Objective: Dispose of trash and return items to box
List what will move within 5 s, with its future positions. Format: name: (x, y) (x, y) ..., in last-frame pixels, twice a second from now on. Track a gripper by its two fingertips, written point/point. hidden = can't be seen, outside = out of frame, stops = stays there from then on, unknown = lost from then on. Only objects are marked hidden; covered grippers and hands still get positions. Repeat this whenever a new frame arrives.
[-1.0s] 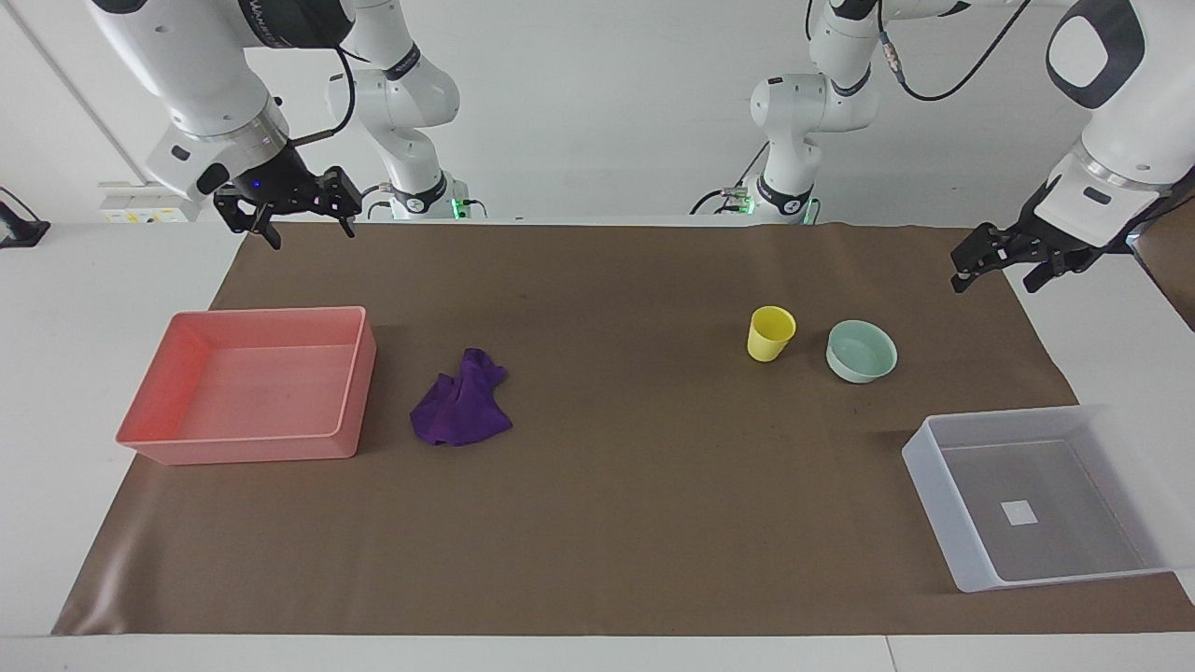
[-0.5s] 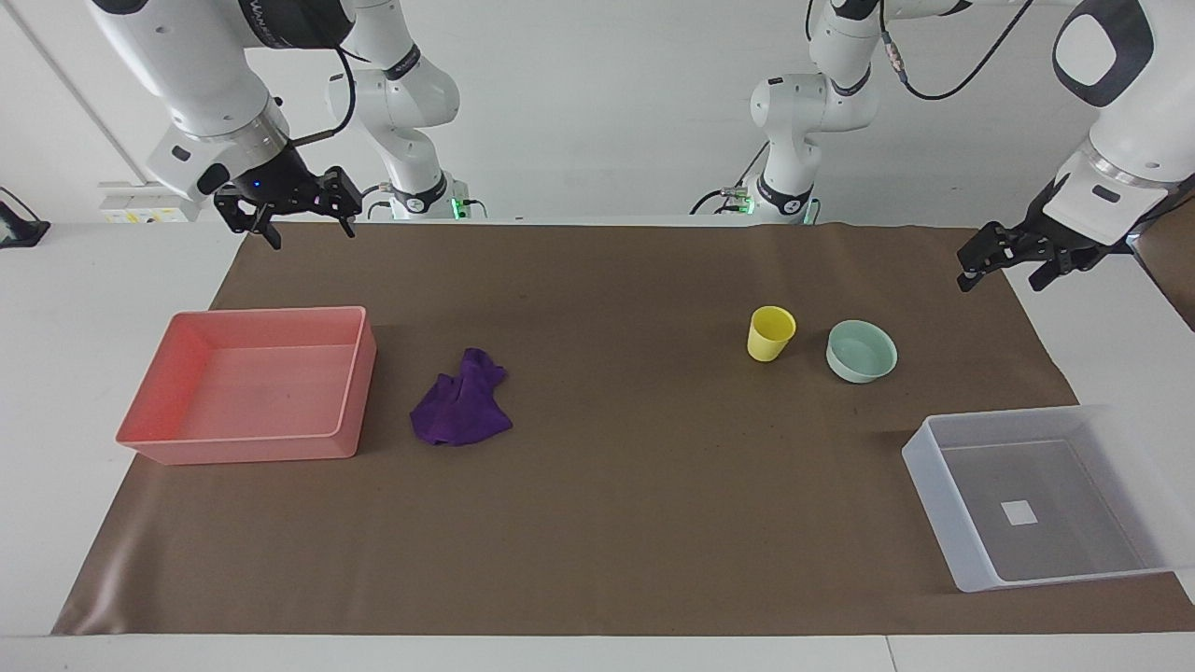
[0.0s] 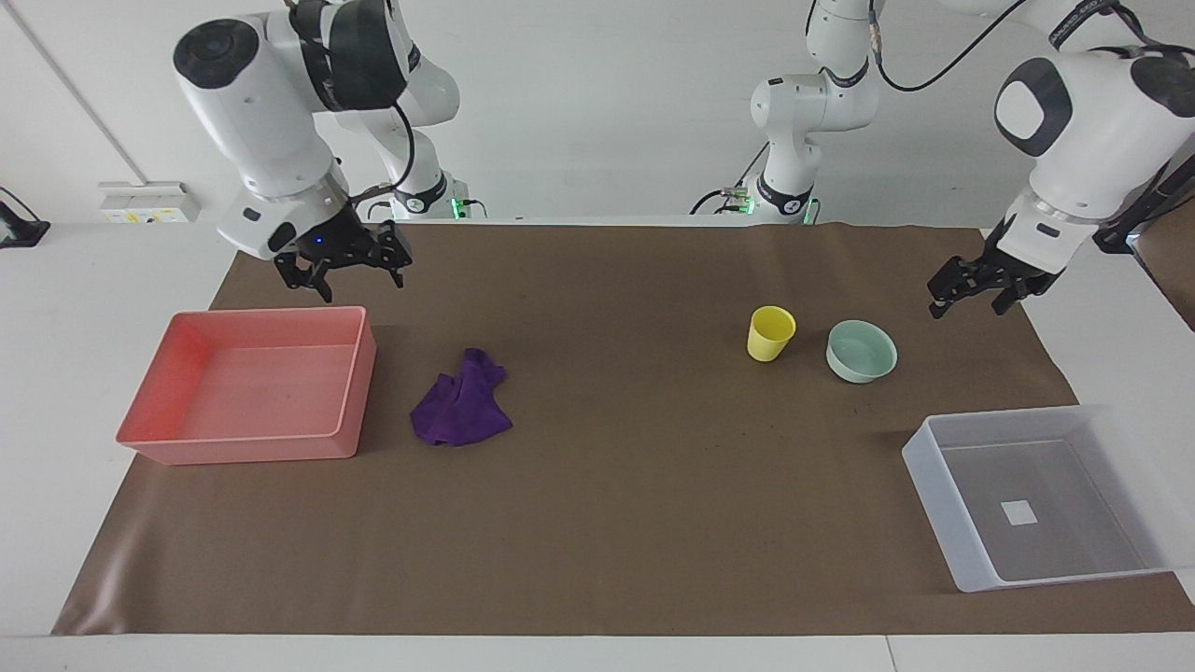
purple cloth: (461, 401) (461, 401) (461, 401) (459, 395) (430, 373) (354, 350) (285, 359) (293, 377) stops
pale green bowl: (861, 351) (861, 351) (861, 349) (866, 326) (936, 348) (1023, 448) (1028, 489) (1023, 505) stops
robot's left gripper: (944, 312)/(1003, 308) (859, 334)/(905, 330) (862, 337)/(883, 334) (878, 324)/(880, 324) (973, 318)/(975, 317) (1061, 456)/(1062, 455) (1056, 482)/(1057, 482) (1064, 476)/(1073, 471) (989, 386)/(1034, 367) (805, 330)/(853, 320) (773, 336)/(813, 327)
robot's right gripper: (328, 294)/(393, 281) (413, 379)/(470, 368) (434, 412)/(479, 403) (452, 411)/(459, 409) (422, 373)/(429, 372) (319, 345)/(327, 344) (252, 360)/(260, 359) (282, 385)/(292, 383) (255, 378)/(307, 369) (302, 351)/(363, 343) (278, 293)/(346, 287)

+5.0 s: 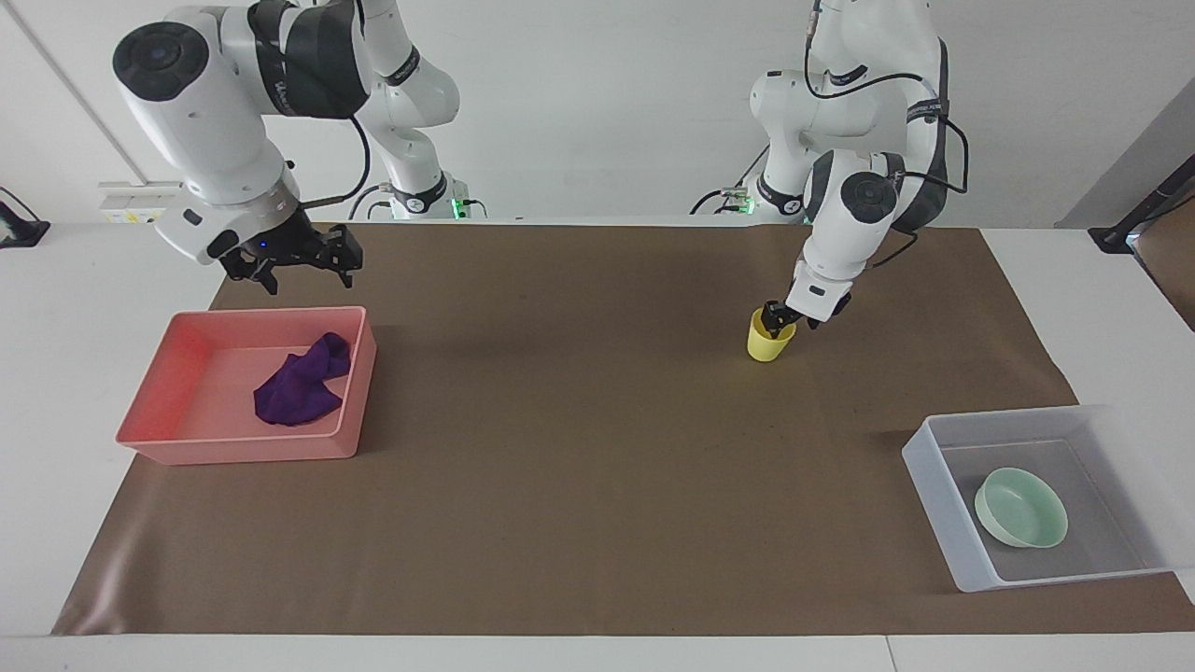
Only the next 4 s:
yellow cup: (769, 332) (785, 345) (919, 397) (1067, 482) (1036, 502) (1042, 510) (1033, 507) stops
robot's left gripper: (773, 337)/(812, 327) (800, 342)/(802, 341) (946, 388)/(948, 388) (1089, 467)/(1090, 466) (1054, 490)/(1055, 489) (1048, 477)/(1055, 471) (997, 397)/(1041, 373) (902, 290)/(960, 281) unknown
robot's right gripper: (277, 291)/(346, 285) (287, 253)/(354, 244) (292, 268)/(357, 259) (295, 268)/(361, 259) (288, 271)/(355, 264) stops

